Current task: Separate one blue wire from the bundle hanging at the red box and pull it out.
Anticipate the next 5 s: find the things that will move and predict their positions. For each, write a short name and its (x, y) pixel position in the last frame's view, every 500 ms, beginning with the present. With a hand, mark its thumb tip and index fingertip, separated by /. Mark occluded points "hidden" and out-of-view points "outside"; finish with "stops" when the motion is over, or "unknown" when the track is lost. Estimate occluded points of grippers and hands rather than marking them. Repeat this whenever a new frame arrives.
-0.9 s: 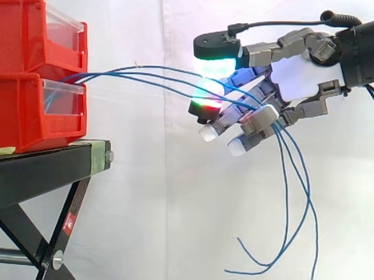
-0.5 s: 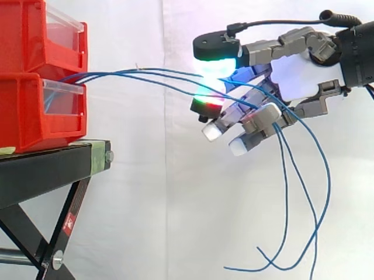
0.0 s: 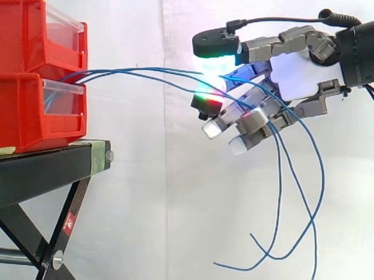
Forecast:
blue wire with tape mark: (278, 99) (269, 104) (266, 120) (243, 144) (235, 169) (240, 157) (245, 145) (249, 138) stops
second blue wire: (241, 102) (178, 140) (176, 142) (183, 145) (182, 143) (172, 142) (161, 142) (155, 141) stops
third blue wire: (247, 106) (144, 157) (132, 157) (123, 156) (111, 156) (109, 156) (107, 156) stops
five-fingered robot hand: (210, 68)/(213, 80) (210, 64)/(211, 77) (222, 96)/(222, 107) (247, 142)/(248, 152) (264, 169)/(264, 179) (270, 156)/(270, 166) (277, 143)/(275, 154) (280, 135)/(279, 146) stops

